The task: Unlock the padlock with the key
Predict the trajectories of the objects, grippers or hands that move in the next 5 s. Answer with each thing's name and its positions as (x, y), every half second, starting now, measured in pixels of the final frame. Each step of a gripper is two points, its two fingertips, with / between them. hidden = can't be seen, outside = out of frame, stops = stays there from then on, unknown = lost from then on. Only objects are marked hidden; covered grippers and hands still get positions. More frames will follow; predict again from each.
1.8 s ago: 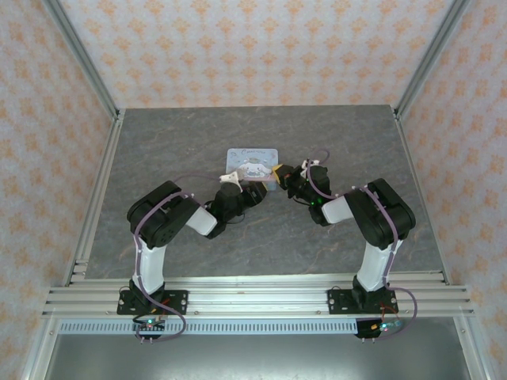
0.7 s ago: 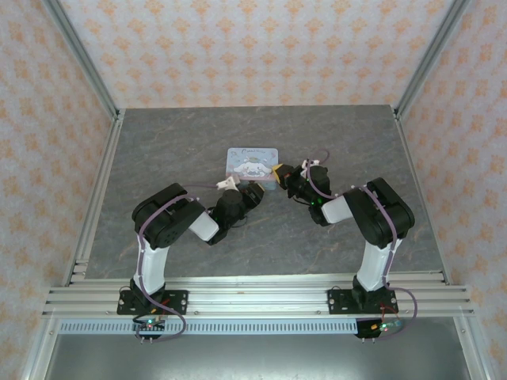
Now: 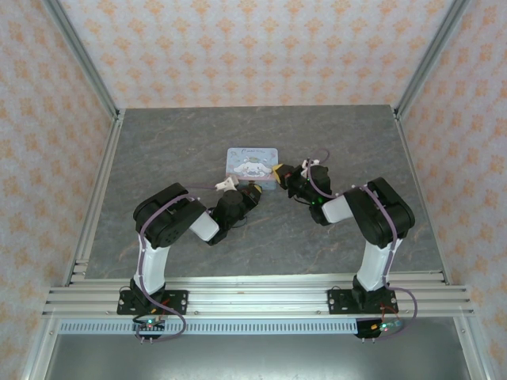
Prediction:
robot's right gripper: (274, 169)/(274, 169) (276, 189)/(276, 189) (274, 200)/(274, 200) (275, 198)/(275, 198) (274, 194)/(274, 194) (272, 190)/(272, 190) (272, 189)/(272, 189) (274, 189)/(274, 189) (272, 189)/(272, 189) (270, 188)/(270, 188) (266, 188)/(266, 188)

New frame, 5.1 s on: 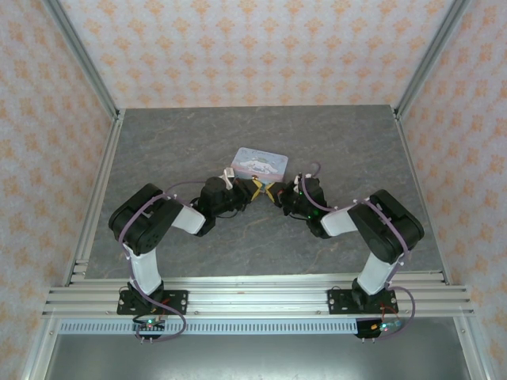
small blue padlock: (261, 185) (256, 191) (253, 193) (257, 190) (258, 189) (257, 189) (256, 188) (256, 188) (256, 188) (253, 193) (252, 197)
small silver key on ring: (266, 188) (262, 195) (260, 197) (262, 194) hidden hidden hidden hidden hidden hidden hidden
robot's left gripper: (261, 187)/(261, 186) (256, 192)/(257, 192) (252, 193)/(252, 193) (257, 192)/(257, 191) (258, 194)/(258, 193) (258, 192)/(259, 191) (258, 190)/(258, 189) (258, 190)/(258, 189) (258, 189)/(258, 188) (256, 197)/(256, 196) (247, 208)/(253, 202)
robot's right gripper: (267, 188)/(267, 188) (262, 186)/(265, 195) (269, 194)/(278, 201) (261, 199)/(269, 198) (266, 198)/(274, 196) (263, 199)/(271, 197) (262, 196)/(268, 194) (263, 194)/(268, 193) (265, 193)/(266, 193) (256, 199)/(269, 200) (256, 199)/(268, 202)

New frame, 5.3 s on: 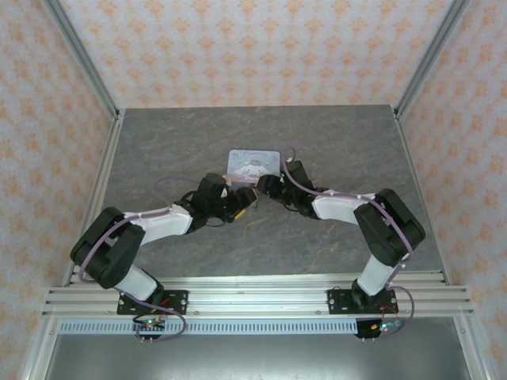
light blue cartoon tin box: (253, 171) (250, 165) (251, 165) (252, 165) (253, 165) (256, 166) (259, 167) (261, 168) (261, 168) (263, 166) (261, 163)
small blue padlock: (254, 196) (255, 187) (255, 186) (255, 185) (257, 185) (261, 185) (266, 186) (269, 186) (269, 186) (271, 183) (272, 178)
small silver key on ring: (255, 205) (254, 196) (254, 196) (255, 195) (257, 195) (260, 196) (264, 196) (265, 197) (267, 196) (268, 195) (269, 188)
robot's left gripper: (245, 210)/(256, 199) (229, 185)/(244, 171) (220, 174)/(236, 160) (221, 175)/(237, 160) (222, 174)/(238, 160) (213, 175)/(234, 165) (218, 177)/(241, 172) (220, 177)/(243, 173) (222, 176)/(243, 172) (225, 175)/(245, 171) (229, 173)/(246, 170)
robot's right gripper: (260, 183)/(271, 189) (263, 177)/(271, 181) (256, 188)/(263, 192) (252, 189)/(258, 192) (256, 190)/(257, 190) (261, 191)/(261, 191) (265, 191)/(265, 191) (269, 192)/(269, 192) (270, 192)/(270, 192) (270, 188)/(270, 188) (271, 182)/(271, 182)

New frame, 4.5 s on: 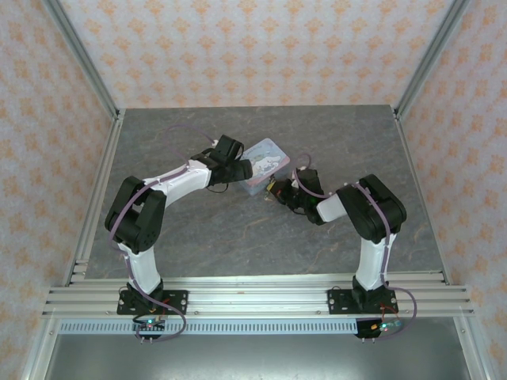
light blue cartoon tin box: (263, 166) (261, 163) (261, 162) (260, 161) (259, 160) stops
small blue padlock: (271, 183) (272, 177) (274, 174) (275, 172) (274, 170) (274, 168) (280, 170) (290, 183) (298, 196) stops
small silver key on ring: (268, 195) (269, 187) (271, 183) (273, 181) (272, 179) (271, 176) (276, 176) (285, 186) (291, 199) stops
robot's left gripper: (225, 175)/(245, 171) (229, 173)/(246, 170) (231, 172)/(247, 169) (232, 172)/(248, 169) (232, 172)/(248, 169) (231, 171)/(246, 168) (232, 170)/(247, 167) (231, 170)/(249, 167) (226, 183)/(246, 179) (200, 161)/(226, 155) (140, 178)/(172, 170)
robot's right gripper: (270, 188)/(270, 188) (271, 182)/(271, 182) (274, 178)/(274, 178) (276, 176)/(276, 176) (276, 177)/(276, 177) (272, 173)/(272, 173) (280, 165)/(280, 165) (289, 183)/(289, 183) (296, 196)/(301, 201) (308, 177)/(327, 193) (356, 170)/(383, 184)

